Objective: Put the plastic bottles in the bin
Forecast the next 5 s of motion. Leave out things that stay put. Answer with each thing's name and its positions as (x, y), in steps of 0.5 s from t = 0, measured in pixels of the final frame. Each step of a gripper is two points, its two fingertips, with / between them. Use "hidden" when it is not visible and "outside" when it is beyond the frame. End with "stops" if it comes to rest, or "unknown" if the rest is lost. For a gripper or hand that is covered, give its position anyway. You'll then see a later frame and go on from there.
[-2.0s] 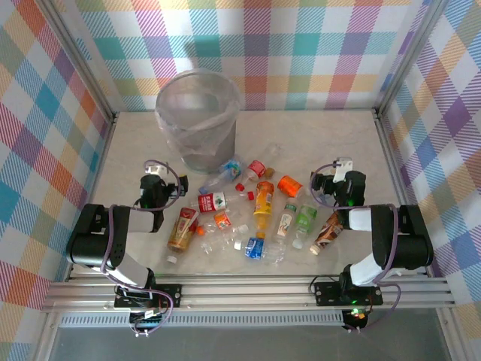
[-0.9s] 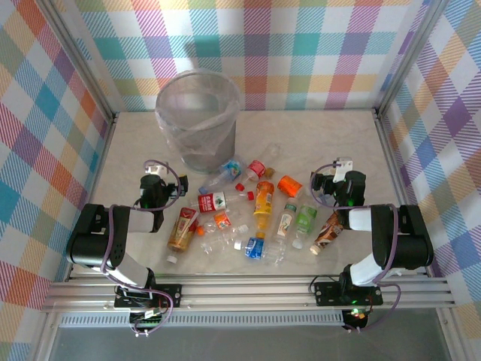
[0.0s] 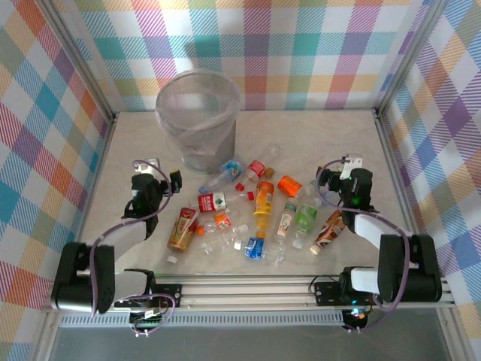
clear bottle with dark green neck band: (325, 180) (325, 180) (325, 180) (325, 180) (325, 180) (324, 177) (323, 174) (315, 172) (303, 169) (290, 167) (281, 170)
robot's left gripper: (148, 172)/(175, 170) (175, 163)/(201, 163) (242, 162)/(262, 176) (256, 175)/(273, 193) (256, 181)/(274, 202) (255, 180)/(273, 201) (255, 180)/(273, 201) (254, 178)/(273, 198) (260, 175)/(283, 186) (269, 173)/(290, 180) (274, 168)/(288, 170)
robot's right gripper: (327, 166)/(353, 169) (342, 164)/(366, 177) (342, 167)/(360, 178) (334, 165)/(349, 175) (330, 169)/(344, 179) (328, 164)/(341, 175) (326, 162)/(337, 171) (328, 150)/(338, 158) (310, 133)/(321, 139) (286, 147)/(297, 151) (282, 150)/(291, 154)

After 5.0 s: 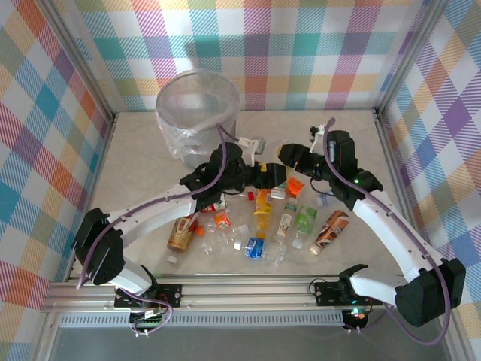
clear bottle with dark green neck band: (281, 170) (280, 170) (280, 171) (256, 146) (232, 121) (214, 99) (204, 82) (204, 94) (204, 104) hidden hidden
robot's left gripper: (274, 168)/(288, 170) (276, 168)/(287, 170) (276, 168)/(286, 170) (253, 158)/(263, 158) (226, 122)/(237, 123) (201, 101)/(214, 99) (195, 86)/(209, 84) (196, 101)/(210, 101) (199, 115)/(212, 116) (199, 121)/(215, 123) (196, 119)/(218, 122)
robot's right gripper: (282, 150)/(291, 154) (280, 149)/(290, 153) (279, 149)/(294, 155) (288, 159)/(309, 155) (289, 179)/(308, 165) (288, 186)/(306, 167) (287, 188)/(304, 168) (287, 188)/(305, 169) (288, 185)/(306, 169) (289, 183)/(308, 170) (289, 180)/(310, 171)

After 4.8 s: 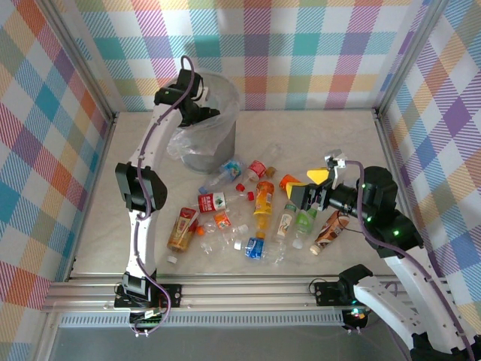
orange-label bottle with gold cap: (289, 184) (289, 184) (289, 184) (289, 184) (289, 184) (289, 184) (289, 185) (295, 180) (301, 176) (303, 177) (303, 171)
robot's left gripper: (197, 120)/(217, 123) (192, 111)/(218, 111) (184, 104)/(210, 103) (193, 158)/(214, 161) (215, 163)/(232, 171) (229, 167)/(247, 176) (235, 170)/(253, 179) (237, 169)/(256, 178) (242, 169)/(261, 178) stops
robot's right gripper: (289, 182)/(309, 171) (286, 177)/(309, 174) (286, 183)/(305, 181) (282, 183)/(301, 176) (287, 182)/(302, 172) (288, 182)/(303, 174) (286, 188)/(302, 180) (292, 184)/(306, 178) (297, 188)/(313, 183) (301, 188)/(317, 185) (303, 189)/(318, 187)

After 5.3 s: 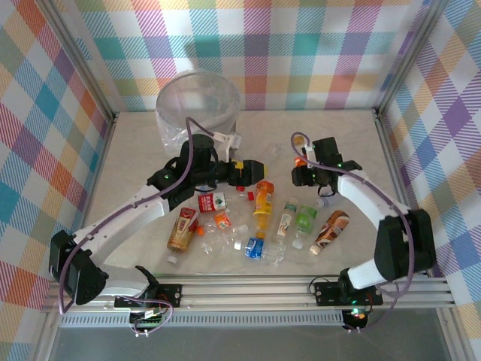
orange-label bottle with gold cap: (302, 160) (283, 159) (277, 162) (276, 163) (276, 163) (272, 157) (252, 132) (223, 97) (216, 100) (209, 103) (207, 111)
robot's left gripper: (249, 166)/(267, 170) (262, 159)/(278, 156) (268, 160)/(282, 155) (273, 161)/(283, 156) (276, 163)/(285, 159) (273, 159)/(282, 157) (248, 122)/(259, 121) (216, 93)/(230, 92) (195, 80)/(210, 81) (199, 95)/(213, 96) (203, 111)/(217, 114)
robot's right gripper: (298, 176)/(312, 174) (277, 177)/(289, 174) (271, 180)/(282, 176) (270, 181)/(281, 177) (269, 181)/(280, 177) (268, 183)/(285, 176) (272, 185)/(289, 174) (281, 178)/(301, 163) (282, 176)/(303, 160) (283, 177)/(304, 165) (282, 178)/(304, 167)

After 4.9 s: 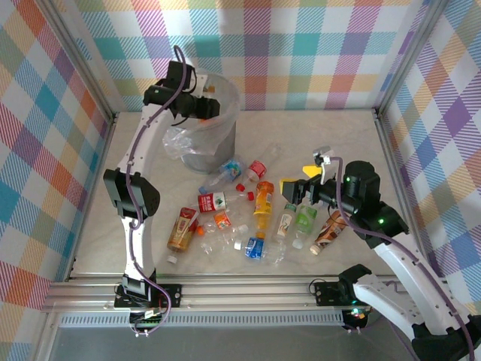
orange-label bottle with gold cap: (207, 109) (206, 119) hidden hidden hidden hidden hidden hidden hidden hidden hidden
light green label bottle with white cap: (304, 223) (304, 223) (304, 223) (304, 223) (304, 223) (304, 223) (304, 223) (304, 223) (304, 222) (301, 214) (291, 199)
robot's left gripper: (203, 108)/(216, 110) (204, 122)/(219, 124) (200, 120)/(223, 122) (192, 107)/(218, 107) (192, 123)/(216, 125) (200, 162)/(222, 163) (210, 164)/(228, 167) (212, 166)/(230, 170) (219, 172)/(237, 178) (227, 173)/(246, 178) (250, 182)/(269, 183)
robot's right gripper: (283, 178)/(305, 167) (286, 175)/(309, 167) (295, 168)/(321, 165) (307, 171)/(335, 175) (312, 184)/(340, 191) (304, 210)/(323, 218) (298, 219)/(316, 227) (297, 220)/(314, 228) (297, 221)/(313, 228) (296, 211)/(310, 215) (282, 196)/(294, 196)

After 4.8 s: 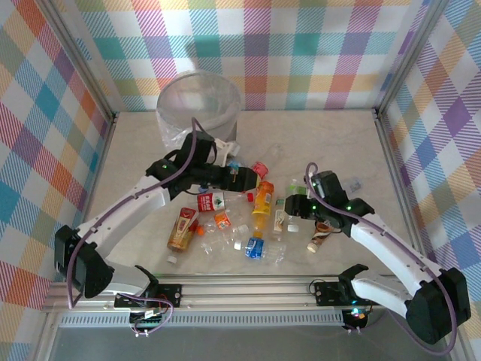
light green label bottle with white cap: (295, 202) (283, 195) (282, 194) (280, 194) (279, 193) (259, 166) (233, 133) (210, 104) (200, 94) (203, 105) (208, 120)
robot's left gripper: (240, 179)/(259, 182) (258, 180)/(276, 179) (270, 182)/(288, 181) (273, 182)/(288, 182) (275, 179)/(286, 179) (255, 154)/(268, 153) (224, 117)/(239, 116) (195, 88)/(210, 85) (186, 74)/(202, 72) (195, 90)/(210, 91) (206, 111)/(220, 113)
robot's right gripper: (289, 203)/(301, 205) (278, 196)/(289, 196) (276, 197)/(286, 196) (275, 197)/(285, 196) (272, 196)/(286, 194) (274, 182)/(297, 183) (281, 174)/(307, 171) (270, 171)/(290, 160) (269, 168)/(288, 156) (273, 163)/(295, 154) (273, 167)/(295, 160)

